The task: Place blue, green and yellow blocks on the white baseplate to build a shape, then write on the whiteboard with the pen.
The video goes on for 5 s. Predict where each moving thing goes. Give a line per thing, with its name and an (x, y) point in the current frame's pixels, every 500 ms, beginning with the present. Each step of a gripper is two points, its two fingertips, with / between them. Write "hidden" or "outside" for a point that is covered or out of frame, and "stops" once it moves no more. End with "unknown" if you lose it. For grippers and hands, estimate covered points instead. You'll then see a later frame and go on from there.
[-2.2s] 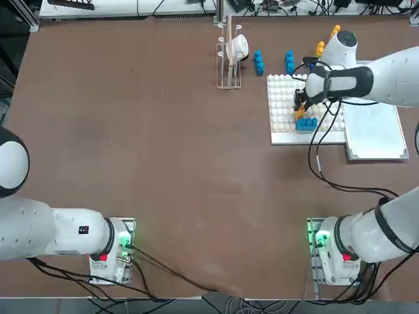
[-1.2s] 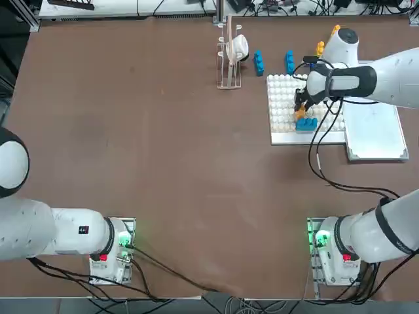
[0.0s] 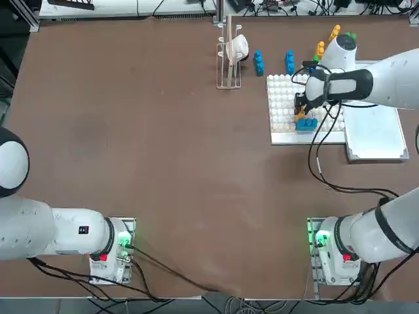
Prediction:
right gripper: (296, 113)/(306, 114) (295, 114)/(305, 114) (295, 114)/(304, 115) (295, 114)/(304, 115) (294, 115)/(305, 115) (294, 116)/(306, 116) (293, 118)/(308, 117) (292, 117)/(308, 117) (293, 106)/(309, 106) (294, 88)/(310, 89) (295, 73)/(310, 75)

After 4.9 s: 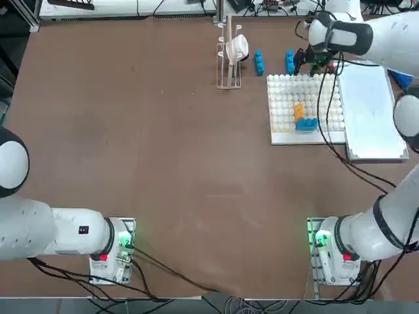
right gripper: (295, 74)/(311, 75) (293, 71)/(308, 72) (290, 69)/(305, 70) (287, 66)/(302, 67) (286, 63)/(300, 64) (285, 61)/(299, 62) stops

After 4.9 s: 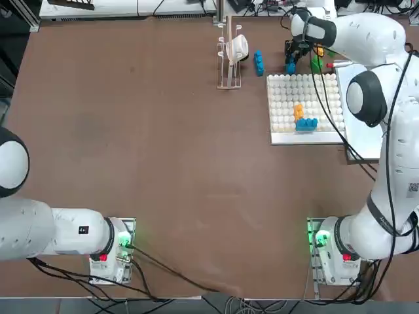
blue block: (290, 63) (293, 60) (297, 63) (302, 74) (301, 87) (301, 93) (302, 98) stops
right gripper: (287, 63)/(295, 63) (290, 58)/(298, 58) (295, 63)/(302, 61) (302, 76)/(306, 71) (302, 91)/(305, 85) (304, 97)/(306, 91) (305, 103)/(307, 96) stops

